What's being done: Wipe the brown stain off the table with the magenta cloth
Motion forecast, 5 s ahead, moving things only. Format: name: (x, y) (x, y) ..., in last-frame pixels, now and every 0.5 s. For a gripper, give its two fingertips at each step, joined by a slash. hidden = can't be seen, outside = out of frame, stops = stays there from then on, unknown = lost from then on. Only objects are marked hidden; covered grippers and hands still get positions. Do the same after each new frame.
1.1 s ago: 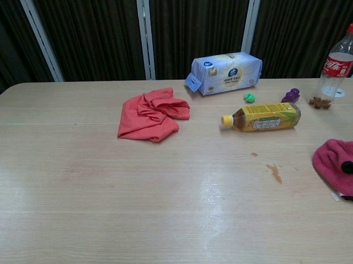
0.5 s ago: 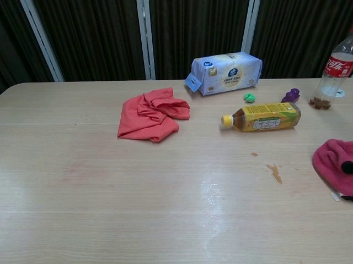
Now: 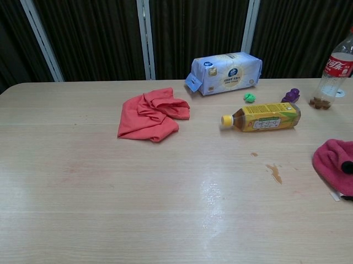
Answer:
magenta cloth with black trim: (340, 168) (340, 168) (340, 168) (339, 167) (333, 160) (298, 164) (299, 164) (327, 157) (308, 159) (262, 163) (248, 163)
right gripper: outside outside outside (352, 170)/(343, 141) (340, 162)/(333, 146) (297, 166)/(293, 152) (296, 165)/(291, 151) (330, 157)/(324, 144) (307, 161)/(302, 147) (261, 167)/(257, 152) (250, 168)/(246, 153)

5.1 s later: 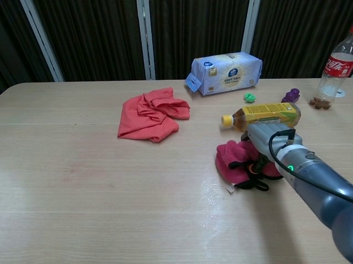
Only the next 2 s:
magenta cloth with black trim: (247, 163) (299, 156) (326, 146) (334, 129) (337, 146)
right gripper: (250, 168)/(245, 153) (302, 160)/(296, 145) (330, 148)/(324, 133) outside outside

